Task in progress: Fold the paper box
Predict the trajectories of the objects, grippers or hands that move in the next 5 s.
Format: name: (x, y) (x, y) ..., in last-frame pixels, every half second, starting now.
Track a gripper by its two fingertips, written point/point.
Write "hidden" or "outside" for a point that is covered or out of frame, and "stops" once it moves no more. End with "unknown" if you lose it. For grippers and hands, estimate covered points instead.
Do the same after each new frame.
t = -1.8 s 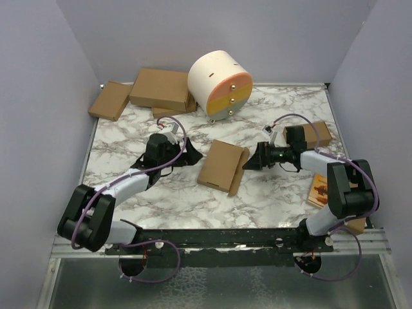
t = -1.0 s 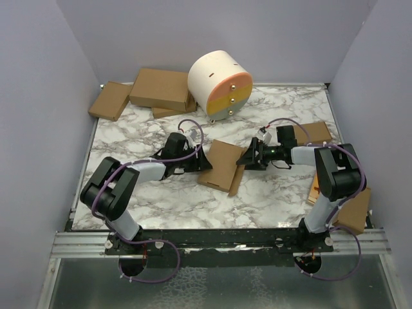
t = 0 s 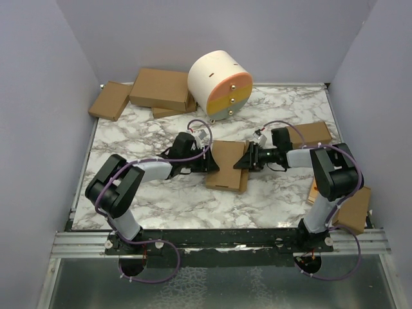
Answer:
brown cardboard box with flap: (228, 165) (228, 160) (228, 157) (229, 156) (223, 154) (214, 149) (212, 144) (211, 144) (211, 144) (210, 143) (210, 139)
robot's left gripper: (211, 169)/(219, 168) (198, 162)/(209, 161) (206, 160)/(213, 159) (216, 154)/(217, 153) (212, 156)/(212, 154) (200, 147)/(200, 145) (198, 143)/(197, 140) stops
robot's right gripper: (234, 167)/(238, 169) (235, 162)/(237, 164) (237, 156)/(237, 158) (238, 156)/(238, 158) (241, 152)/(241, 152) (256, 155)/(254, 129) (248, 176)/(245, 157) (238, 178)/(234, 168) (233, 176)/(231, 171) (232, 173)/(231, 171) (231, 169)/(230, 167)

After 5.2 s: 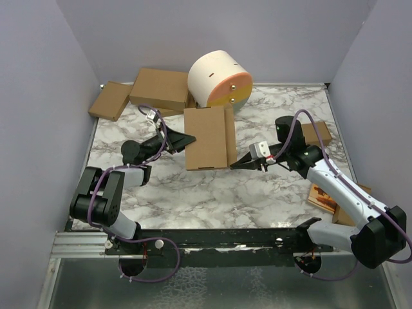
brown cardboard box with flap: (210, 138) (210, 136) (209, 135) (209, 137) (210, 142) (211, 147) (213, 152) (215, 157) stops
robot's left gripper: (197, 139)/(196, 138) (196, 137)/(196, 136) (196, 135)/(196, 134) (195, 137)/(197, 136) (196, 139)/(198, 139) (197, 147)/(198, 147) (199, 151)/(199, 154) (201, 153)/(201, 156) (200, 155)/(200, 161) stops
robot's right gripper: (230, 168)/(230, 166) (230, 166)/(229, 164) (228, 166)/(227, 164) (226, 163)/(226, 159) (238, 154)/(238, 146) (252, 134)/(252, 121) (254, 134)/(252, 122) (248, 132)/(247, 127) (257, 123)/(256, 105) (258, 142)/(256, 123) (257, 138)/(256, 124)

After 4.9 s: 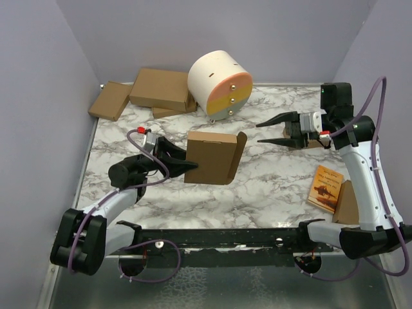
robot's left gripper: (198, 156)/(198, 163) (199, 155)/(199, 160) (199, 155)/(199, 161) (199, 155)/(199, 161) (199, 155)/(199, 161) (199, 155)/(199, 161) (200, 154)/(200, 159) (200, 151)/(199, 155) stops
robot's right gripper: (258, 140)/(257, 126) (252, 138)/(250, 127) (248, 134)/(246, 126) (243, 133)/(242, 128) (244, 133)/(243, 128) (244, 132)/(244, 130) (243, 131)/(243, 130) (239, 129)/(238, 127) stops

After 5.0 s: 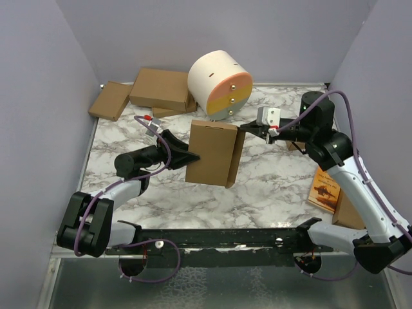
robot's left gripper: (200, 150)/(200, 155) (200, 148)/(200, 153) (201, 148)/(200, 152) (201, 147)/(201, 150) (203, 146)/(202, 149) (203, 143)/(202, 146) (201, 139)/(200, 142) stops
robot's right gripper: (239, 128)/(240, 127) (244, 132)/(244, 130) (244, 133)/(245, 131) (247, 133)/(248, 131) (247, 134)/(248, 133) (249, 135)/(250, 132) (252, 133)/(258, 121) (265, 120)/(268, 108) (257, 129)/(256, 119) (249, 128)/(248, 121) (247, 126)/(247, 124)

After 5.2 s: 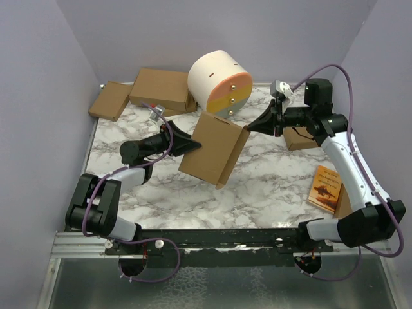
brown cardboard box with flap: (214, 149) (213, 149) (213, 148) (213, 147) (212, 147) (212, 147) (211, 147) (210, 146) (209, 147) (207, 150) (204, 153)
robot's left gripper: (201, 140)/(200, 142) (201, 138)/(201, 139) (202, 136)/(201, 137) (201, 136)/(201, 137) (202, 135)/(201, 136) (202, 135)/(201, 136) (202, 135)/(201, 136) (201, 135)/(201, 136) (200, 135)/(199, 135) (197, 138)/(196, 138) (193, 145)/(193, 145)
robot's right gripper: (247, 128)/(248, 127) (246, 127)/(246, 126) (244, 126)/(245, 125) (244, 129)/(244, 127) (244, 129)/(245, 128) (244, 130)/(245, 129) (242, 130)/(242, 128) (241, 129)/(241, 127) (241, 133)/(242, 128) (246, 140)/(248, 131) (244, 162)/(244, 153)

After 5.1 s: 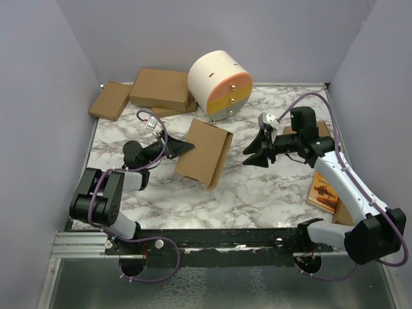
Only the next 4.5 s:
brown cardboard box with flap: (203, 153) (195, 158) (186, 165) stops
robot's left gripper: (193, 145)/(194, 144) (186, 151)/(189, 150) (178, 160)/(182, 158) (175, 159)/(180, 158) (176, 158)/(181, 157) (174, 161)/(178, 159) stops
robot's right gripper: (243, 161)/(243, 152) (245, 168)/(243, 155) (231, 185)/(226, 172) (222, 184)/(217, 171) (214, 205)/(206, 192) (206, 210)/(204, 200) (196, 205)/(195, 194) (191, 199)/(191, 192) (205, 203)/(204, 196) (197, 200)/(196, 193)

